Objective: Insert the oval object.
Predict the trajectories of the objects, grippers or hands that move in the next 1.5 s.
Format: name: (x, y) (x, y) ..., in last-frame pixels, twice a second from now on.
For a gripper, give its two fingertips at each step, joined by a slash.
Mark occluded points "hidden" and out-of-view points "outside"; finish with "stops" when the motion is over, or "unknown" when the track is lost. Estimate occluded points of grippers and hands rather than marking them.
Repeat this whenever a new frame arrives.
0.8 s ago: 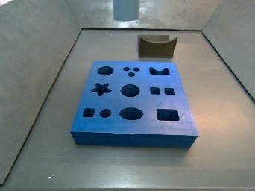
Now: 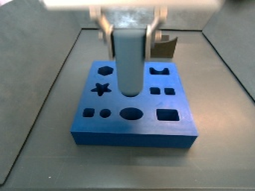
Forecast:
gray-blue oval peg: (129, 62) (128, 89) (132, 97) (136, 104)
robot gripper: (112, 59)/(147, 60) (111, 87)/(144, 90) (117, 97)/(147, 101) (122, 104)/(149, 108)

